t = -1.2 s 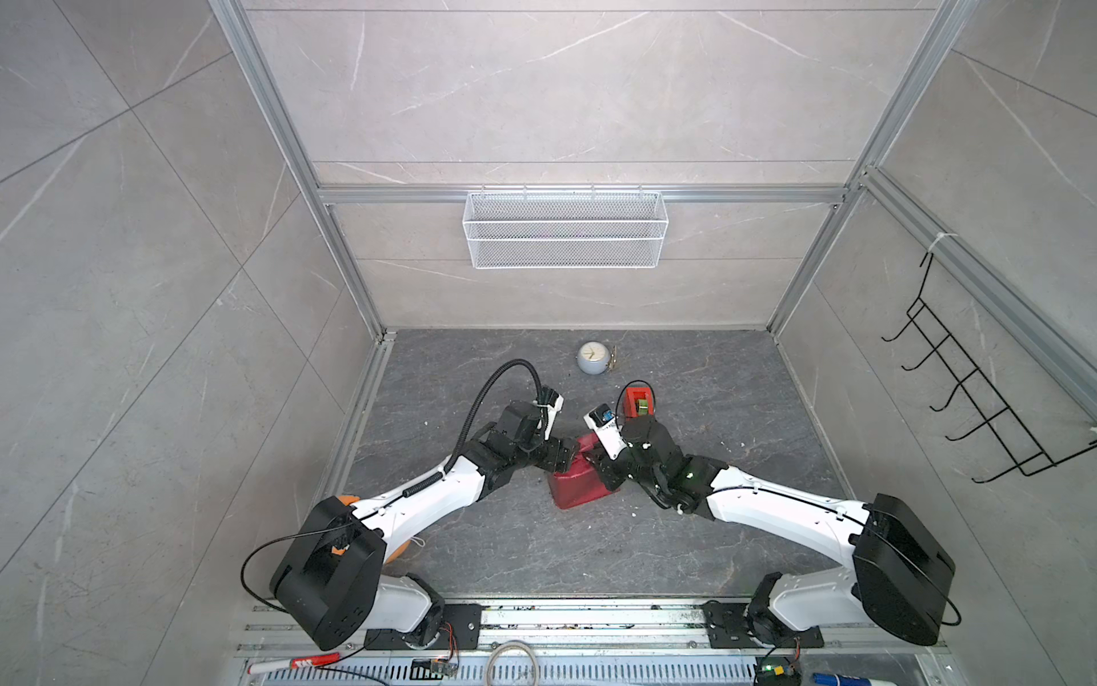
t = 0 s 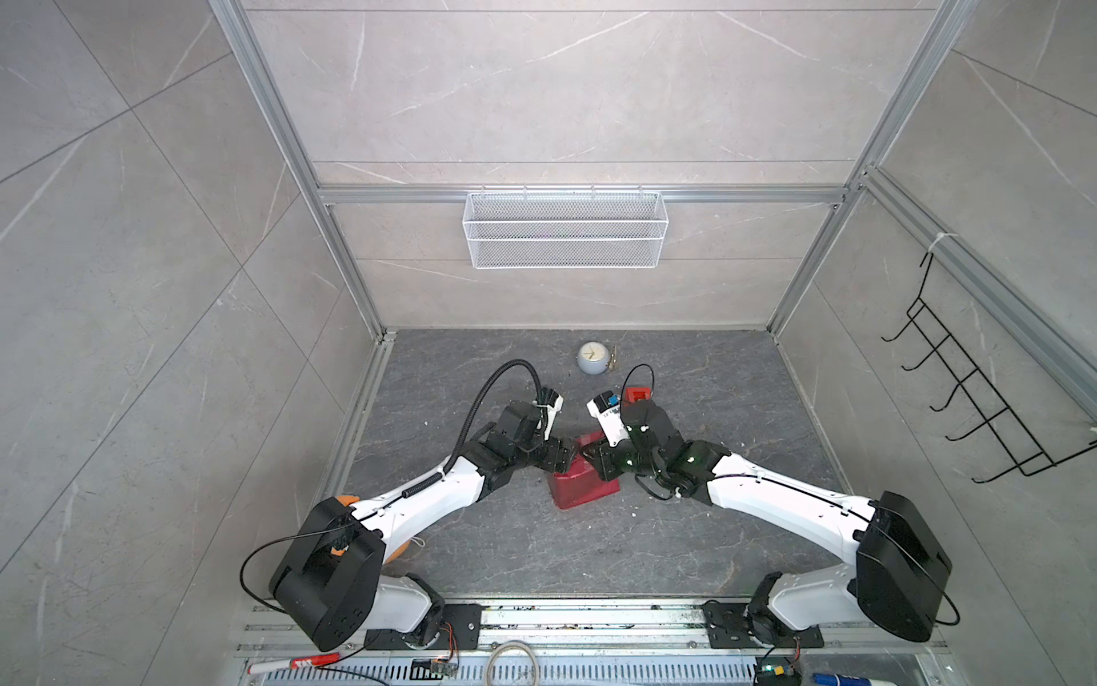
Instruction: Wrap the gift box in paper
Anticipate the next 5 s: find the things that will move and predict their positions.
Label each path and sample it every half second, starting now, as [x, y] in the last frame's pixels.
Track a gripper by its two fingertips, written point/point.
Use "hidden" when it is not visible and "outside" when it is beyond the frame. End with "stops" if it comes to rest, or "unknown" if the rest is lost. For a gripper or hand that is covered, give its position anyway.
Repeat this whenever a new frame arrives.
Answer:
red wrapped gift box: [583, 470] [583, 470] [583, 470] [583, 470] [573, 454] [557, 427] [562, 432] [567, 444] stops
robot's left gripper: [550, 438]/[578, 448] [549, 438]/[578, 448] [549, 438]/[578, 448] [521, 444]/[559, 455] [530, 475]/[566, 485] [512, 427]/[545, 420] [534, 436]/[560, 423] [512, 433]/[545, 423] [420, 435]/[463, 425] [407, 443]/[448, 436] [413, 436]/[453, 430]
robot's right gripper: [580, 452]/[585, 449] [582, 443]/[586, 442] [592, 429]/[598, 427] [609, 464]/[631, 454] [596, 462]/[618, 452] [584, 417]/[609, 415] [567, 424]/[588, 428] [620, 424]/[654, 427] [697, 420]/[743, 428] stops

